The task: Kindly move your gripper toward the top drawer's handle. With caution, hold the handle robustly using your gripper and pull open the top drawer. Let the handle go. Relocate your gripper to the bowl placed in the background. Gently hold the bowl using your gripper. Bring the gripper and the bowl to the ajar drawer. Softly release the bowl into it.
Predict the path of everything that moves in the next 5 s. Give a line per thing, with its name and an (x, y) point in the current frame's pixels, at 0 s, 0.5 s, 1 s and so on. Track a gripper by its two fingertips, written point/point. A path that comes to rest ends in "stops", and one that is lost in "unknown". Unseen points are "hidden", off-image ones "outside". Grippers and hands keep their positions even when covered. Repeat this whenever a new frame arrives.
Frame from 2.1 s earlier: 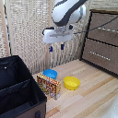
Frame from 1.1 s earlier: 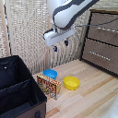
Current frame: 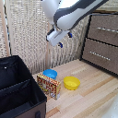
brown fabric drawer with metal handle: (104, 29) (104, 29) (104, 29) (104, 29) (104, 29) (104, 29) (104, 29) (104, 29) (104, 29) (103, 30) (100, 33)
gripper: (70, 38)/(62, 46) (72, 36)/(66, 45) (77, 34)/(71, 44) (84, 32)/(79, 42) (93, 28)/(88, 39) (104, 24)/(99, 35) (115, 22)/(109, 34) (113, 26)/(109, 35) (113, 29)/(112, 31) (106, 31)/(106, 33) (96, 34)/(96, 36)

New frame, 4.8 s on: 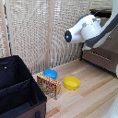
brown fabric drawer with metal handle: (101, 32) (98, 34) stops
gripper: (100, 33)/(99, 35) (93, 36)/(93, 38) (89, 36)/(87, 42) (83, 34)/(80, 45) (82, 39)/(78, 49) (81, 46)/(76, 55) (77, 52)/(71, 60) (72, 57)/(65, 63) (66, 60)/(59, 65) (61, 60)/(53, 64) (58, 59)/(50, 62)

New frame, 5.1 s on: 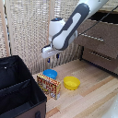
blue plastic bowl: (50, 75) (50, 75) (50, 75) (50, 75) (50, 75) (50, 75) (51, 74) (50, 70) (51, 61) (50, 46) (54, 33)
gripper: (58, 58)/(50, 61) (58, 56)/(49, 58) (59, 58)/(50, 59) (63, 65)/(53, 67) (64, 73)/(55, 75) (63, 73)/(55, 76) (59, 74)/(57, 74) (57, 69)/(57, 69) (58, 58)/(58, 58) (56, 43)/(56, 43) (59, 29)/(58, 29)

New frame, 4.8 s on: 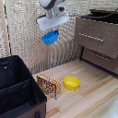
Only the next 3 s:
blue plastic bowl: (50, 38) (61, 25) (73, 13) (84, 0) hidden hidden hidden
gripper: (57, 35)/(57, 35) (65, 20)/(64, 20) (80, 5)/(79, 5) outside outside outside outside

